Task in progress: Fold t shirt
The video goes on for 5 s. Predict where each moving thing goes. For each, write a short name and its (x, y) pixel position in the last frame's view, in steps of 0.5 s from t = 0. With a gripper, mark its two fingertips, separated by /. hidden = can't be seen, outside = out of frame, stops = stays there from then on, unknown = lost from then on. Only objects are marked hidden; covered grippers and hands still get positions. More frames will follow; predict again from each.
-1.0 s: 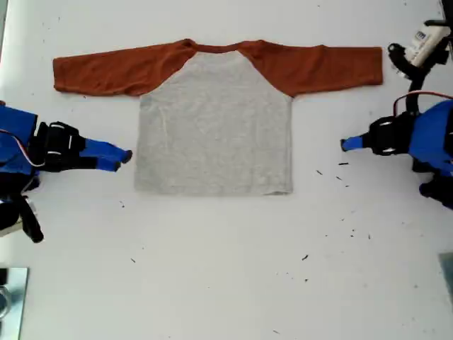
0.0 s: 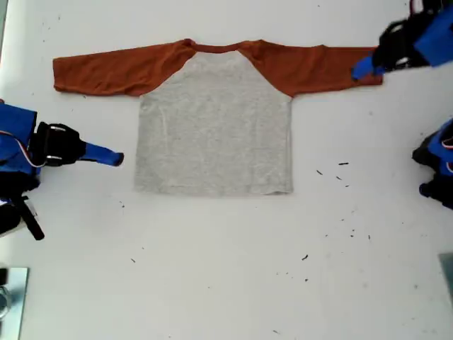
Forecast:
gray shirt with rust sleeves: (216, 110) (216, 110) (227, 108) (233, 106) (218, 112) (214, 115) (214, 115) (214, 115) (216, 115) (220, 116) (224, 117)
left gripper: (122, 158)/(118, 162) (122, 158)/(118, 162) (122, 158)/(118, 162) (122, 157)/(118, 162) (122, 157)/(118, 162) (123, 157)/(118, 162) (110, 131)/(105, 136) (76, 66)/(70, 76) (95, 32)/(75, 61) (121, 41)/(108, 58) (147, 49)/(140, 56)
right gripper: (353, 76)/(375, 73) (357, 53)/(399, 52) (367, 61)/(387, 63) (364, 59)/(367, 63) (283, 88)/(293, 85) (301, 116)/(316, 107) (343, 135)/(345, 139) (340, 131)/(341, 135) stops

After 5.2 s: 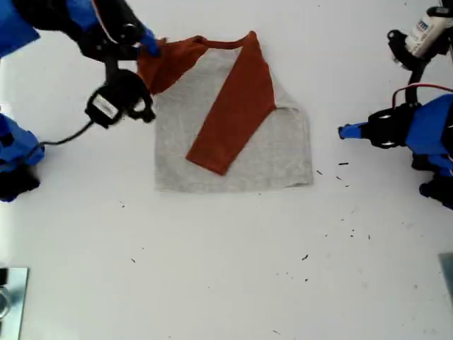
gray shirt with rust sleeves: (226, 118) (231, 121) (231, 121) (231, 121) (231, 121) (232, 120) (232, 134) (230, 162) (230, 134) (233, 97) (232, 97)
left gripper: (157, 52)/(154, 55) (242, 84)/(213, 89) (153, 103)/(143, 108) (127, 136)/(122, 140) (176, 164)/(171, 167) (181, 172)/(177, 175) (182, 193)/(179, 196) (182, 217)/(179, 221) (168, 137)/(150, 149) (145, 94)/(122, 110) (122, 164)/(115, 171)
right gripper: (339, 131)/(341, 135) (339, 131)/(341, 135) (340, 133)/(342, 137) (333, 140)/(335, 144) (293, 155)/(297, 158) (289, 163)/(293, 167) (293, 175)/(296, 179) (290, 181)/(292, 185) (305, 105)/(322, 114) (326, 69)/(355, 80) (324, 137)/(351, 144)

